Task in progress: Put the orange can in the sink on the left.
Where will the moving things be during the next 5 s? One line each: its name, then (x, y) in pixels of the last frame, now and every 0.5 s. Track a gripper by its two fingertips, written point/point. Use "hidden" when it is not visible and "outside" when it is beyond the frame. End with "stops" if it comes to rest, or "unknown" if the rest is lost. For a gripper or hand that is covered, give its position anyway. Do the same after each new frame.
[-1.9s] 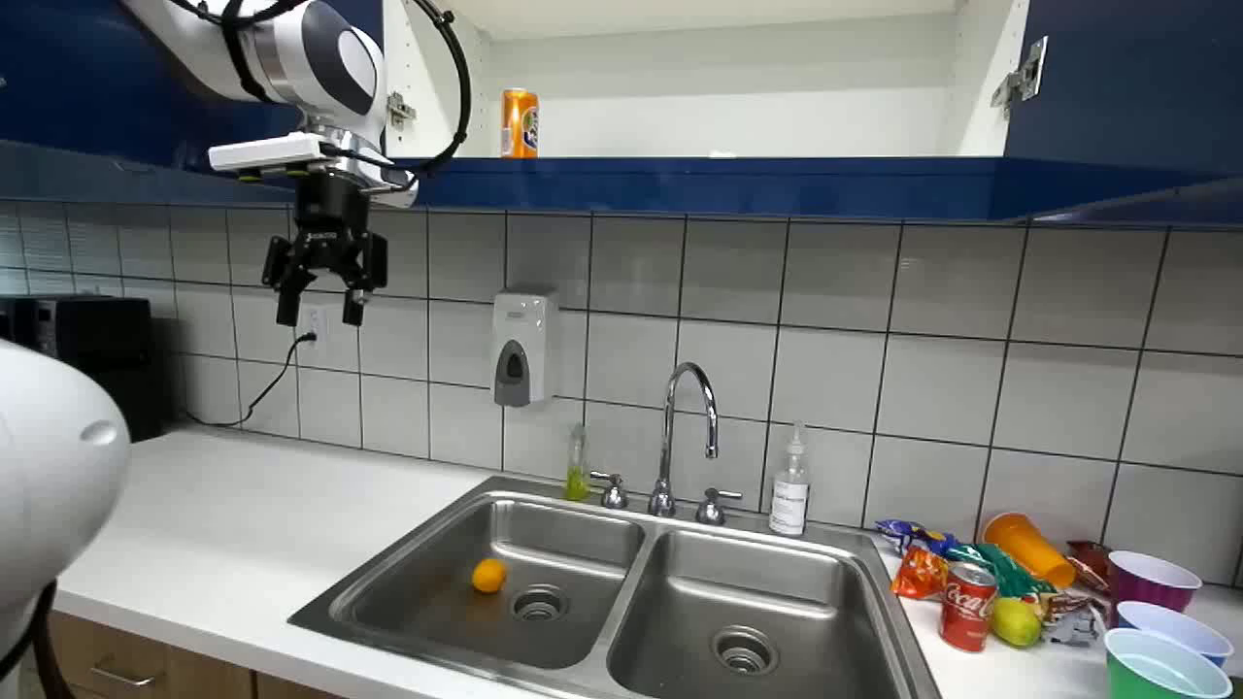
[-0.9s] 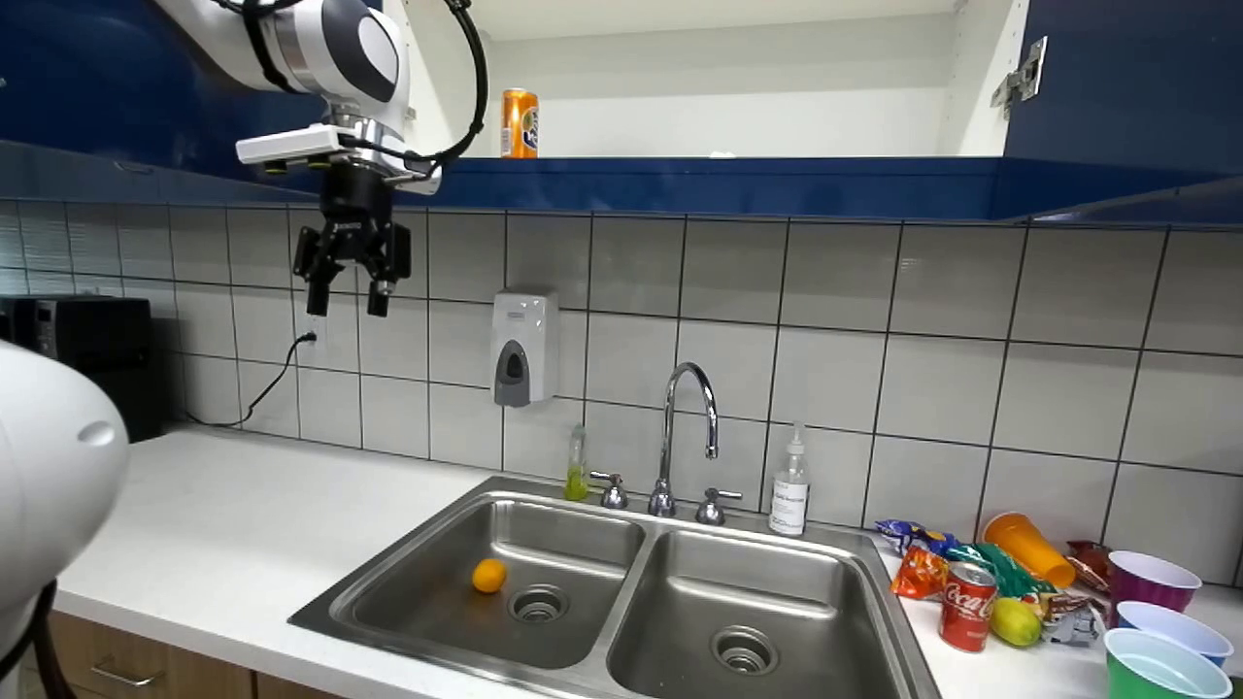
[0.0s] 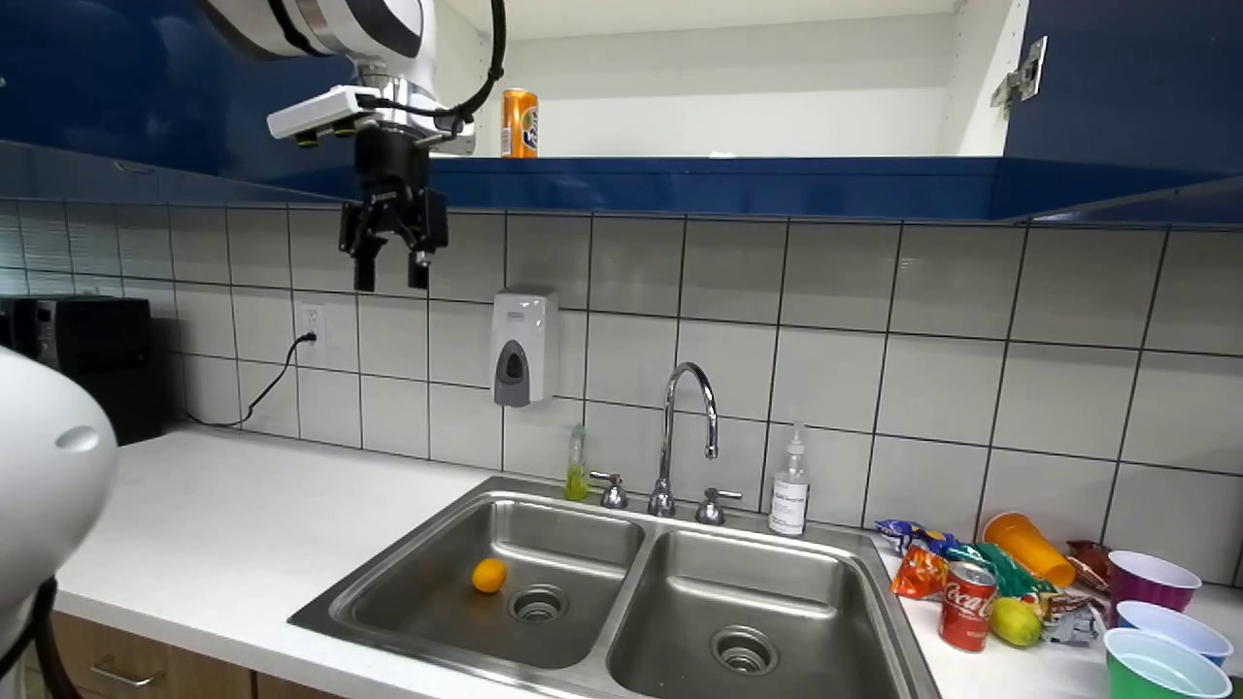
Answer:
gripper: (422, 289)/(368, 291) (439, 237)/(385, 246) (451, 187)/(399, 199) (459, 131)/(408, 148) (482, 101)/(433, 119) (512, 95)/(465, 112) (529, 106)/(483, 120) (529, 114)/(485, 126) (531, 116)/(487, 128) (535, 121)/(492, 133) (538, 125)/(495, 136)

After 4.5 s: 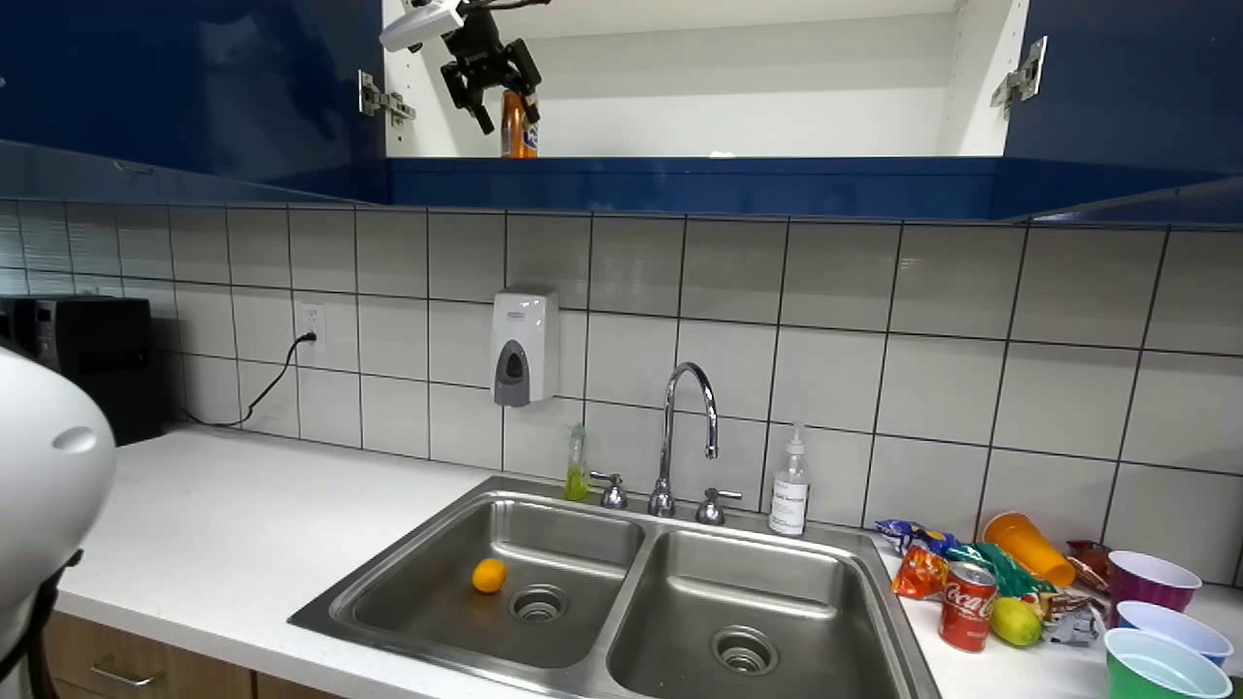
orange soda can: (519, 124) (519, 124) (519, 124) (519, 124) (519, 124) (519, 124) (516, 119) (513, 110) (510, 100) (503, 95) (491, 93)
gripper: (535, 121)/(492, 132) (538, 125)/(494, 135) (539, 126)/(496, 137) (540, 129)/(498, 138) (537, 137)/(509, 142) (537, 137)/(509, 143) (535, 131)/(508, 137) (533, 115)/(505, 122) (529, 106)/(501, 113) (524, 96)/(496, 103) (513, 96)/(484, 104)

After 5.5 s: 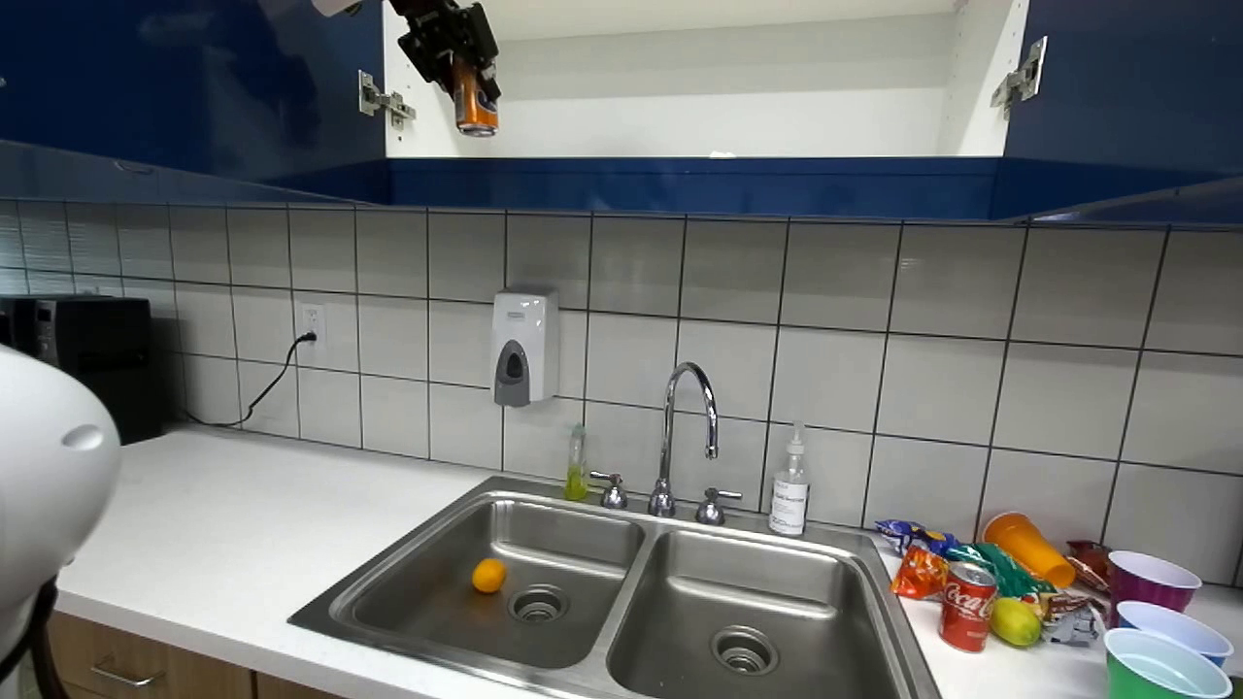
orange soda can: (474, 97) (458, 113) (443, 134) (432, 161) (425, 204) (420, 242) (422, 270) (436, 312) (445, 355) (451, 398) (456, 441)
gripper: (496, 97)/(467, 107) (480, 116)/(450, 125) (465, 135)/(435, 143) (455, 165)/(424, 172) (448, 211)/(417, 217) (442, 249)/(412, 254) (443, 278)/(413, 282) (456, 319)/(425, 321) (462, 362)/(431, 361) (465, 405)/(434, 404) (475, 448)/(443, 447)

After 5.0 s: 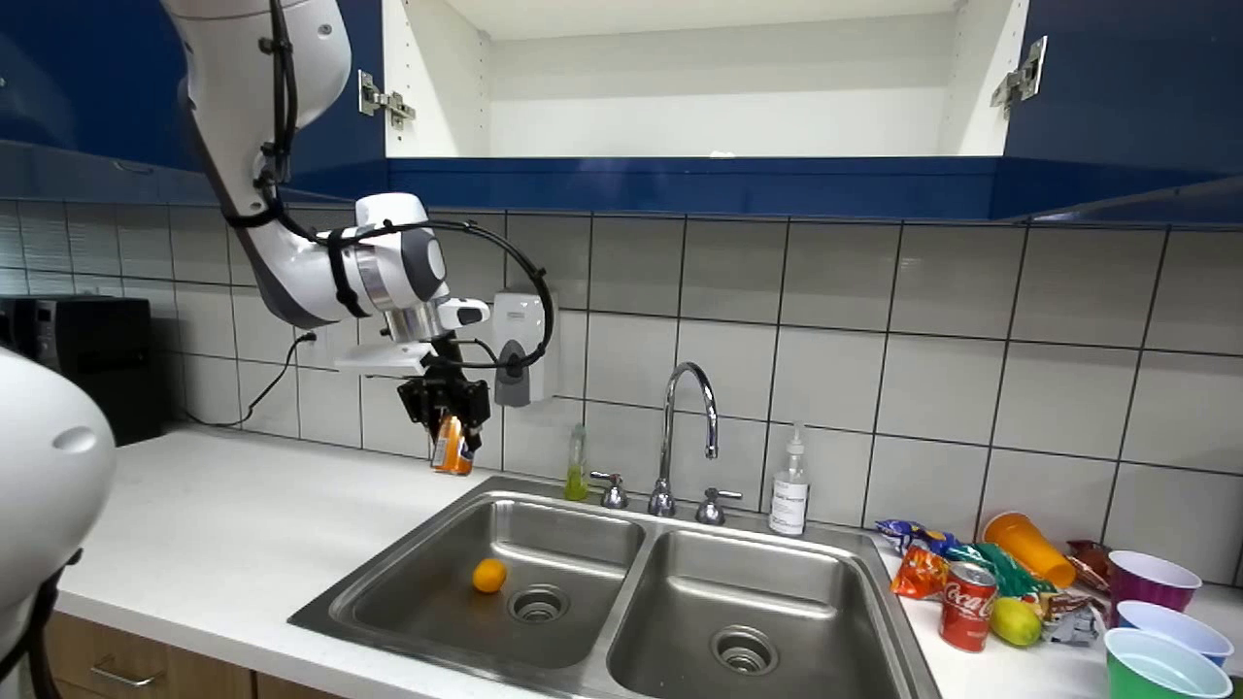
orange soda can: (456, 441) (460, 469) (462, 497) (466, 521) (468, 535) (470, 549) (470, 551) (470, 551) (468, 566) (473, 585) (475, 603)
gripper: (475, 448)/(443, 447) (479, 475)/(447, 474) (479, 502)/(448, 500) (487, 528)/(455, 526) (488, 547)/(457, 545) (489, 554)/(458, 551) (489, 554)/(458, 551) (489, 554)/(458, 551) (486, 567)/(455, 565) (491, 582)/(459, 580) (494, 601)/(463, 599)

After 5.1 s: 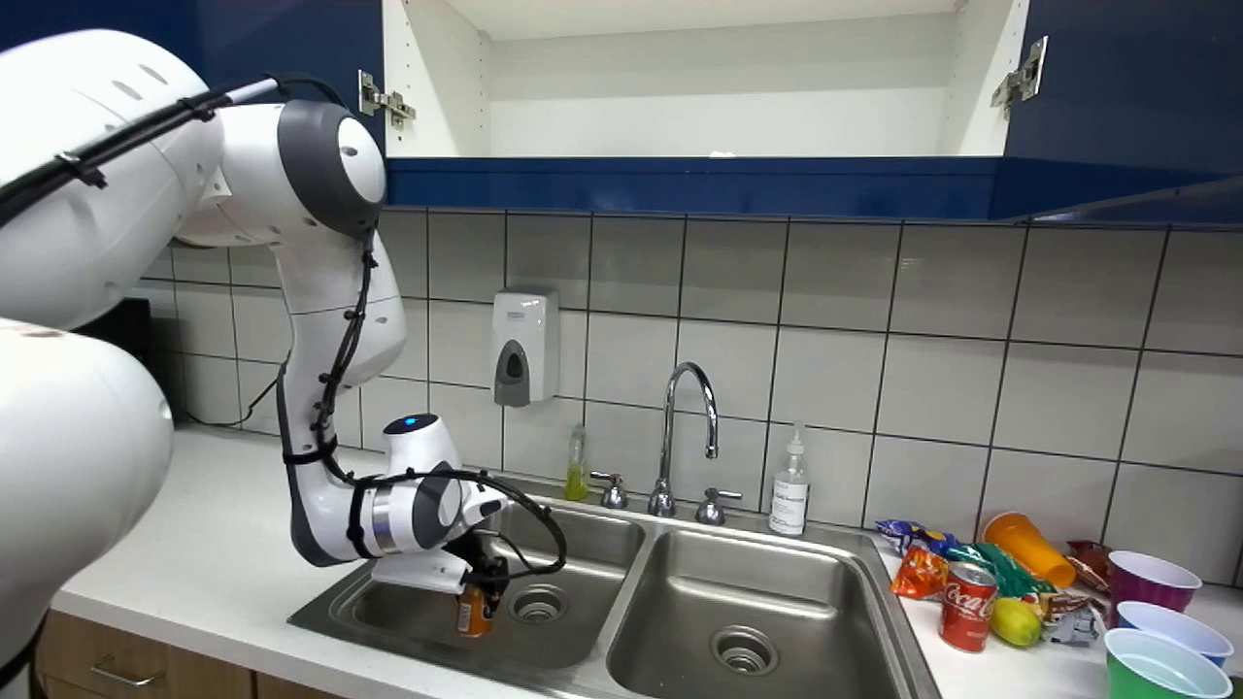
gripper: (493, 605)/(461, 602) (486, 612)/(454, 610) (486, 602)/(455, 599) (486, 607)/(455, 604) (494, 614)/(447, 609) (494, 617)/(446, 613) (488, 614)/(439, 611) (482, 603)/(434, 599) stops

